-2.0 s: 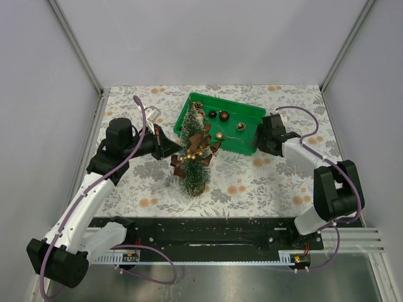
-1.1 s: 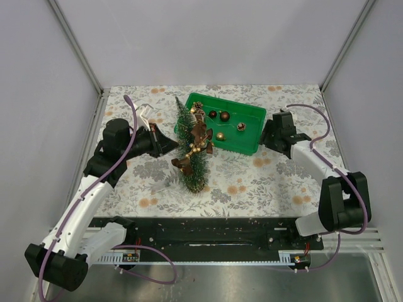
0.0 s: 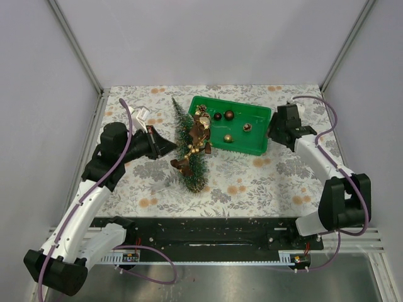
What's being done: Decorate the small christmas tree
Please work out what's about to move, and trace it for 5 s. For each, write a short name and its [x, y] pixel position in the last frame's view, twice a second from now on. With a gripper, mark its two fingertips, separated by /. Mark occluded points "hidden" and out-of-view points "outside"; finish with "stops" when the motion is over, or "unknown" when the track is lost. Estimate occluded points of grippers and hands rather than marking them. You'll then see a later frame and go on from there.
frosted pine cone: [247, 127] [247, 127] [247, 127] hidden hidden hidden [230, 154] [221, 159] [217, 158] [214, 155] [212, 154]
robot's right gripper: [268, 135]/[281, 139] [243, 122]/[258, 126] [242, 126]/[256, 128] [244, 129]/[253, 130] [248, 130]/[252, 131] [240, 131]/[244, 132] [229, 162]/[232, 161] [219, 167]/[222, 166] [213, 161]/[216, 161] stops

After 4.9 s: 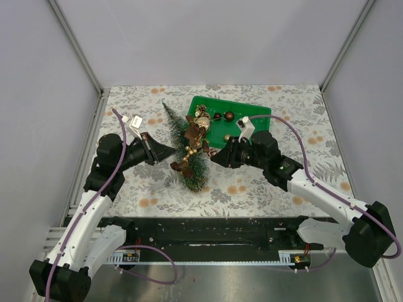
frosted pine cone: [212, 153] [215, 159] [212, 159] [210, 160] [213, 159] [212, 165] hidden [235, 170] stops
small gold bauble: [228, 138] [228, 138] [228, 138] [228, 138] [228, 138] [228, 138] [228, 138] [228, 138] [228, 138] [231, 139] [251, 142]
robot's right gripper: [212, 159]/[215, 158] [215, 165]/[218, 165] [212, 163]/[216, 163] [208, 164]/[212, 164] [213, 163]/[217, 162] [212, 166]/[218, 165] [212, 166]/[220, 166] [231, 157]/[242, 159] [232, 125]/[245, 127] [226, 130]/[238, 131] [218, 112]/[229, 114]

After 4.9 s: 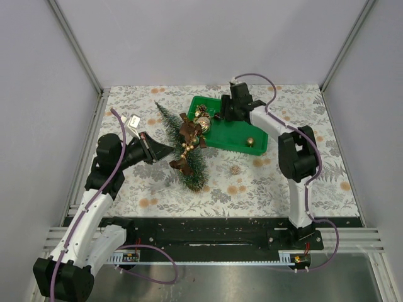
robot's right gripper: [220, 118]/[231, 119] [215, 118]/[225, 120] [214, 115]/[224, 118] [213, 114]/[223, 117] [211, 110]/[220, 113] [214, 112]/[221, 114] [232, 125]/[239, 127] [220, 144]/[227, 146] [210, 157]/[217, 159] [207, 152]/[214, 153] [205, 148]/[212, 149]

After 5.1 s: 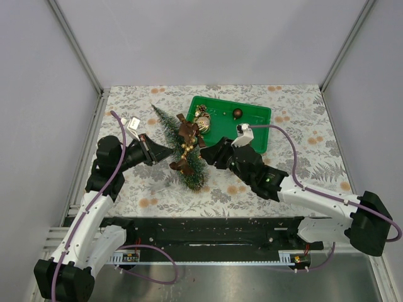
robot's right gripper: [202, 150]/[209, 151] [204, 154]/[212, 155] [208, 156]/[215, 157] [205, 154]/[213, 156] [198, 158]/[205, 159] [203, 159]/[211, 160] [202, 160]/[214, 162] [210, 159]/[224, 162] [236, 169]/[252, 175] [230, 168]/[245, 173] [232, 168]/[239, 170]

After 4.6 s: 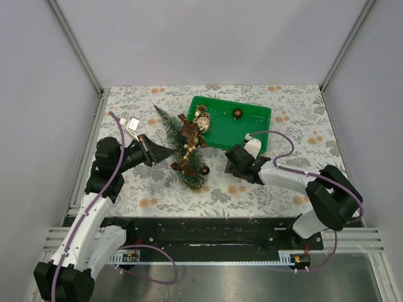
robot's right gripper: [230, 168]/[244, 172] [232, 167]/[238, 170] [234, 162]/[240, 164] [223, 164]/[225, 163] [230, 152]/[237, 152] [219, 115]/[232, 117] [208, 107]/[221, 109] [221, 126]/[233, 128] [237, 137]/[252, 139] [243, 143]/[252, 144] [245, 134]/[253, 135]

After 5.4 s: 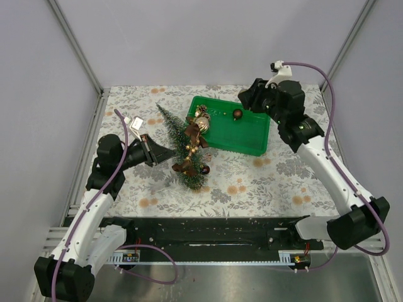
small gold bauble: [243, 94] [186, 79] [164, 81] [159, 87] [158, 94] [162, 96] [165, 94] [161, 90] [156, 89] [157, 93] [159, 91]
robot's right gripper: [239, 96]/[248, 96] [182, 80]/[189, 77] [157, 86]/[164, 83] [155, 90]/[162, 87] [155, 98]/[161, 95] [159, 99]/[166, 96] [162, 97]/[169, 94] [158, 93]/[164, 89] [151, 93]/[158, 89] [153, 97]/[160, 93] [156, 94]/[162, 90]

